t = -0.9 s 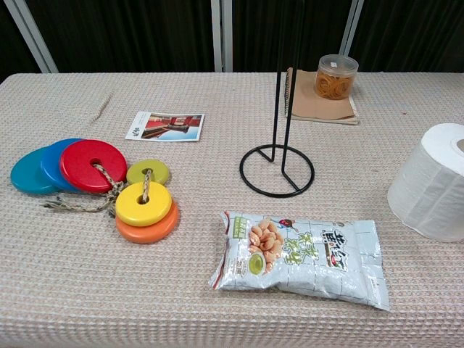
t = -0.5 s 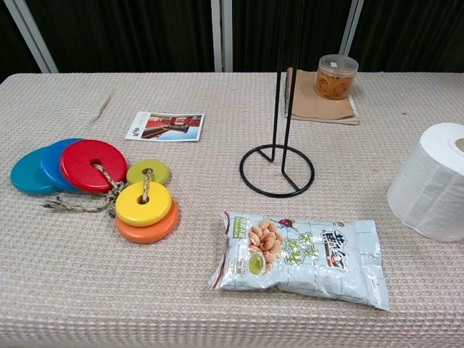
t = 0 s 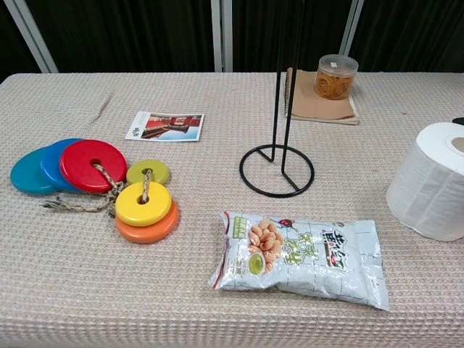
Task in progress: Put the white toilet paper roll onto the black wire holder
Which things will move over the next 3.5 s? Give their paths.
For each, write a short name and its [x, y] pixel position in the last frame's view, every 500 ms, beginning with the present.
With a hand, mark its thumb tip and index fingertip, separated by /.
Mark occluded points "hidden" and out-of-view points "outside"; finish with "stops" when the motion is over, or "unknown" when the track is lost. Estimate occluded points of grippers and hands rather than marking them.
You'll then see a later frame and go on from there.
white toilet paper roll: [438, 181] [448, 150] [461, 29] hidden [304, 0] [293, 22] [279, 102] [282, 142]
black five-fingered robot hand: [463, 181]/[455, 122] outside outside outside outside [323, 0]/[304, 0] [299, 34]/[310, 5] [389, 85]/[392, 1]

